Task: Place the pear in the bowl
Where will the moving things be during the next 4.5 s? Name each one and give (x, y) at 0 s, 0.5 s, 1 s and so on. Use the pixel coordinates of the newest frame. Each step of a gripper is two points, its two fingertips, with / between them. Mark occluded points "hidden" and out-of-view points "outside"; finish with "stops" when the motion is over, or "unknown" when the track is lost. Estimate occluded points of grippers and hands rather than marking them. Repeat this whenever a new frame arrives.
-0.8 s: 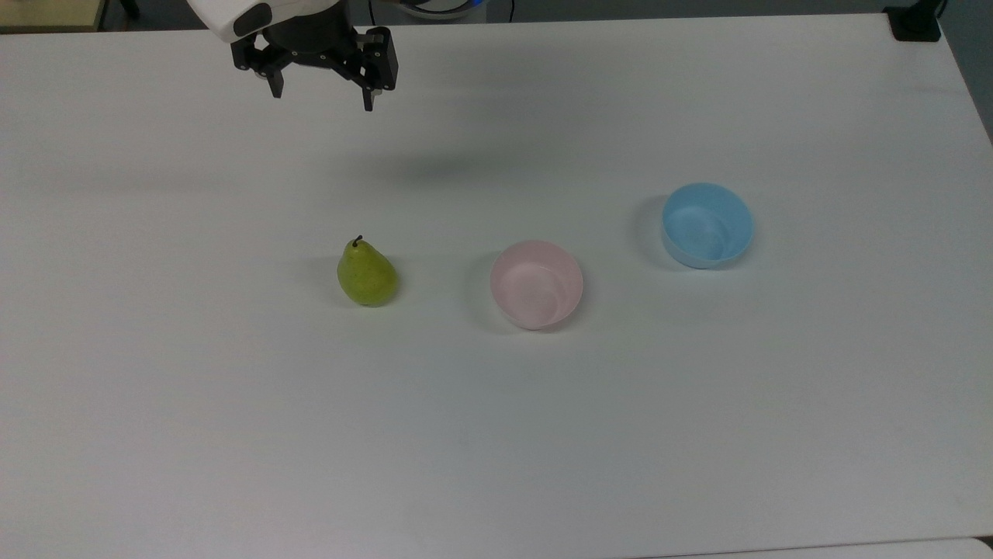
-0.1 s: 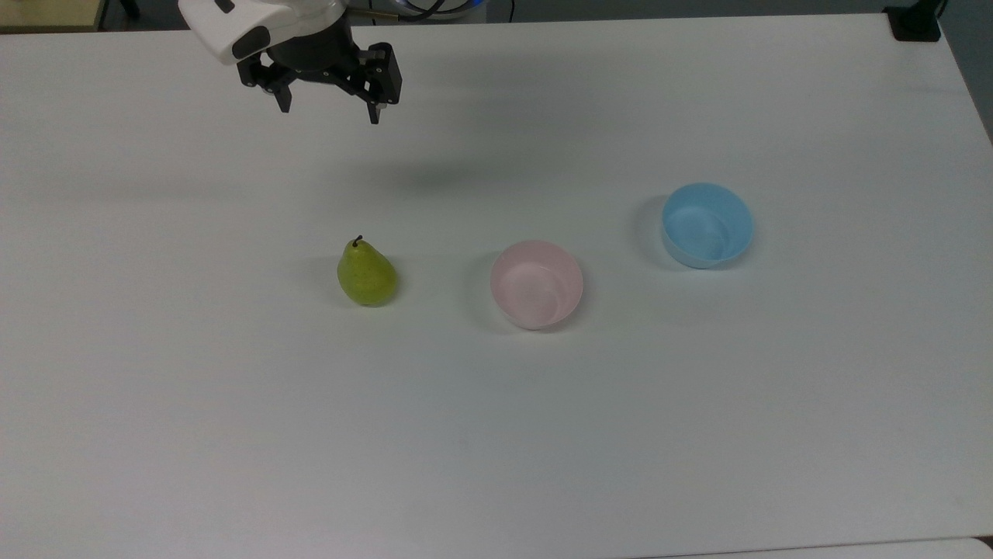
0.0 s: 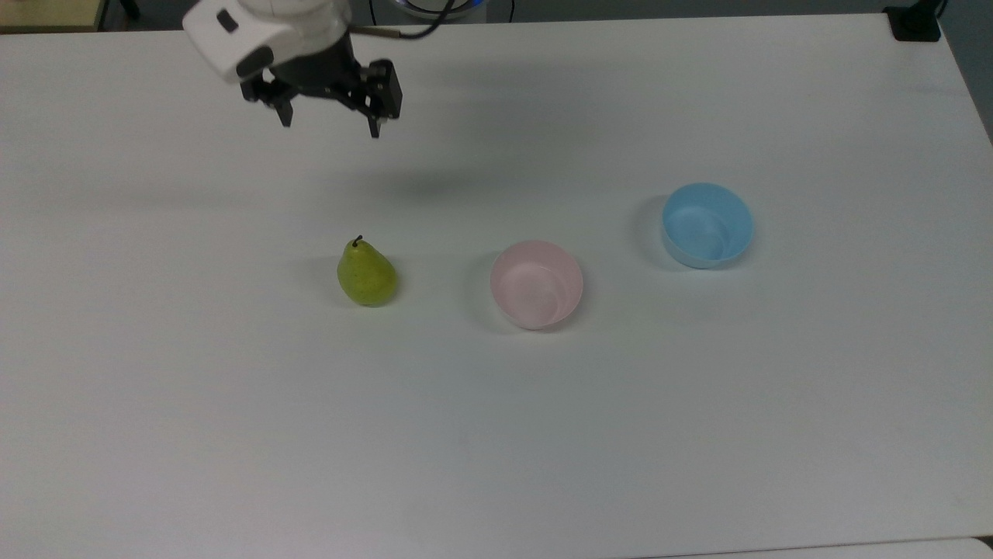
green pear: (366, 275) (366, 275) (367, 275) (367, 273) (370, 245) (466, 247) (537, 264) (547, 292) stops
gripper: (293, 121)/(373, 131) (320, 224)/(390, 231) (334, 263)/(401, 268) (342, 275)/(397, 279) (329, 240)/(391, 244) (452, 240)/(514, 241) (512, 264)/(570, 262) (523, 291)/(578, 290) (516, 285)/(589, 284) (375, 179)/(457, 187)

